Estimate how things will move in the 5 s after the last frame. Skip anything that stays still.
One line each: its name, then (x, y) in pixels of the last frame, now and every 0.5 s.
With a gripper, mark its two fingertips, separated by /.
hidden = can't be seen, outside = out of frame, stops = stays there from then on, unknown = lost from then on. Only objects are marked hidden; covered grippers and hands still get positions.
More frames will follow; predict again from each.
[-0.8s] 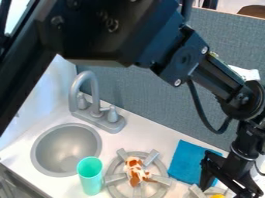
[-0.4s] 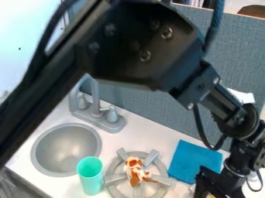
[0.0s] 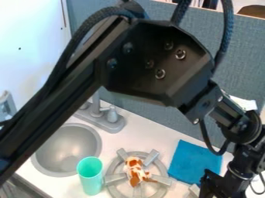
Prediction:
yellow toy: hidden hidden (185, 196) (172, 196) (167, 196) (166, 196) (166, 196) (166, 196) stops
black robot gripper: (203, 196)/(227, 196) (195, 196)/(215, 196) (181, 196)/(200, 196) (162, 196)/(181, 196) (156, 196)/(177, 196) (154, 196)/(177, 196) (152, 196)/(177, 196) (140, 193)/(167, 196) (121, 185)/(149, 195) (100, 176)/(129, 191) (70, 164)/(96, 177)

